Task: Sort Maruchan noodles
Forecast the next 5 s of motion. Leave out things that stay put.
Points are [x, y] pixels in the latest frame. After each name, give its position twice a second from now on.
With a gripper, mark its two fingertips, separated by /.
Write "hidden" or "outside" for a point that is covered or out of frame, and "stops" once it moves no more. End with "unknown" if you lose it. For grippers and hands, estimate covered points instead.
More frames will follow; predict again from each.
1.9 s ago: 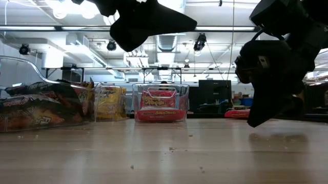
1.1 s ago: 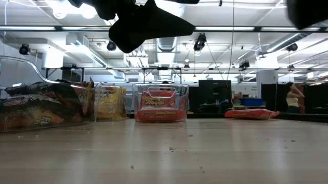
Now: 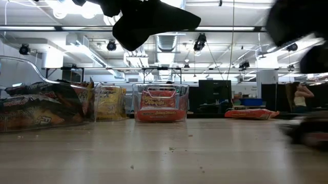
black Fire Noodle packet: [322, 133] [247, 121] [252, 119] [257, 117] [252, 117] [248, 117] [243, 117] [238, 117] [234, 115] [228, 110] [223, 107]
robot's left gripper: [198, 19]/outside [199, 28]/[206, 1] [198, 39]/[206, 14] [198, 40]/[206, 16] [177, 77]/[190, 62] [171, 96]/[187, 74] [188, 116]/[208, 88] [191, 122]/[211, 95] [188, 125]/[208, 98] [198, 108]/[215, 83] [198, 108]/[213, 88]
robot's right gripper: outside [249, 94]/[249, 94] [288, 99]/[288, 99] [301, 132]/[301, 132] [300, 150]/[300, 150] [291, 148]/[291, 148] [285, 147]/[285, 147] [278, 147]/[278, 147] [274, 154]/[274, 154] [263, 152]/[263, 152] [256, 148]/[256, 148]

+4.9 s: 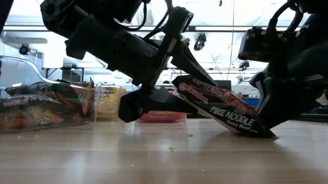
black Fire Noodle packet: [223, 107] [223, 106] [186, 73] [137, 55] [89, 51] [75, 63] [61, 75] [63, 90] [57, 89] [63, 91] [70, 90]
robot's left gripper: [198, 109]/[214, 85] [203, 104]/[210, 94] [181, 86]/[186, 81] [120, 52]/[123, 49] [70, 46]/[69, 45] [50, 57]/[47, 58] [54, 65]/[48, 66] [52, 80]/[46, 81] [35, 83]/[28, 82] [49, 82]/[43, 83] [54, 67]/[52, 70]
robot's right gripper: [256, 149]/[256, 149] [274, 148]/[274, 148] [308, 136]/[308, 136] [310, 158]/[310, 158] [309, 157]/[309, 157] [301, 155]/[301, 155] [295, 154]/[295, 154] [295, 154]/[295, 154] [295, 154]/[295, 154] [296, 154]/[295, 154] [289, 133]/[289, 133]

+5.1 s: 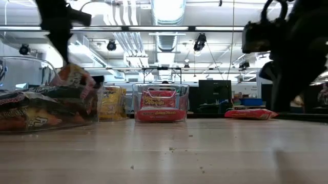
red Saucy Noods packet: [251, 114] [251, 114] [250, 114] [248, 114] [248, 115] [251, 116] [254, 116] [258, 116] [263, 116] [267, 116] [267, 117]
robot's left gripper: [64, 62]/[65, 64] [93, 54]/[97, 54] [123, 57]/[128, 57] [149, 60]/[156, 59] [158, 53]/[166, 50] [173, 66]/[182, 64] [196, 85]/[207, 79] [203, 105]/[215, 94] [204, 127]/[217, 113] [208, 123]/[221, 108] [211, 126]/[224, 109]
robot's right gripper: [277, 121]/[277, 121] [260, 99]/[260, 99] [253, 98]/[253, 98] [255, 108]/[255, 108] [251, 115]/[252, 115] [252, 107]/[252, 107] [244, 109]/[244, 109] [249, 117]/[249, 117] [254, 118]/[254, 118] [251, 117]/[251, 117] [242, 123]/[242, 123]

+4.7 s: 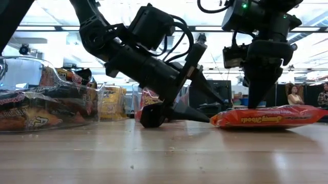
red Saucy Noods packet: [269, 117] [266, 117] [263, 117] [263, 117] [261, 117] [257, 115] [255, 112] [253, 109] [242, 104] [223, 88] [202, 45]
robot's left gripper: [210, 122]/[223, 106] [207, 127]/[220, 111] [207, 126]/[220, 110] [207, 126]/[220, 111] [207, 126]/[221, 110] [215, 115]/[227, 100] [229, 112]/[241, 98] [233, 111]/[240, 102] [225, 109]/[232, 102] [203, 94]/[208, 90] [194, 47]/[199, 44]
robot's right gripper: [250, 119]/[250, 119] [243, 126]/[243, 126] [246, 97]/[246, 97] [275, 104]/[275, 104] [296, 126]/[296, 126] [300, 144]/[300, 144] [296, 146]/[296, 146] [290, 129]/[290, 129] [281, 73]/[279, 78] [256, 39]/[253, 52] [247, 36]/[244, 47]

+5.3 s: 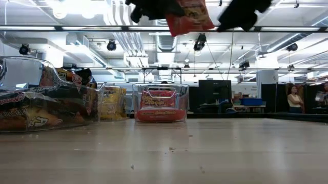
red Saucy Noods packet: [188, 10] [156, 1] hidden hidden hidden hidden hidden hidden hidden hidden hidden
robot's left gripper: [178, 16]/[183, 13] [145, 4]/outside outside outside outside outside outside outside outside outside outside
robot's right gripper: [221, 26]/[219, 34] [185, 1]/[185, 9] outside outside outside outside outside outside outside outside outside

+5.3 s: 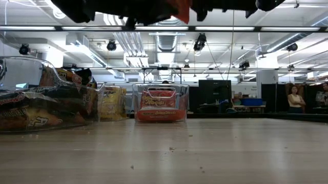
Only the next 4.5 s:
red Saucy Noods packet: [175, 0] [173, 28] [171, 56] [169, 75] [167, 88] [166, 92] [163, 97] [162, 99] stops
robot's left gripper: [171, 13]/[177, 8] [152, 40]/[159, 40] [138, 38]/[145, 37] [127, 51]/[133, 51] [122, 55]/[129, 56] [119, 56]/[125, 57] [118, 55]/[124, 56] [118, 56]/[124, 57] [92, 48]/[97, 48] [87, 60]/[91, 57]
robot's right gripper: outside [180, 22]/[180, 25] [173, 57]/[174, 59] [174, 73]/[175, 74] [172, 87]/[173, 88] [171, 87]/[172, 88] [167, 85]/[167, 85] [169, 78]/[170, 77] [182, 57]/[183, 59] [204, 53]/[205, 56]

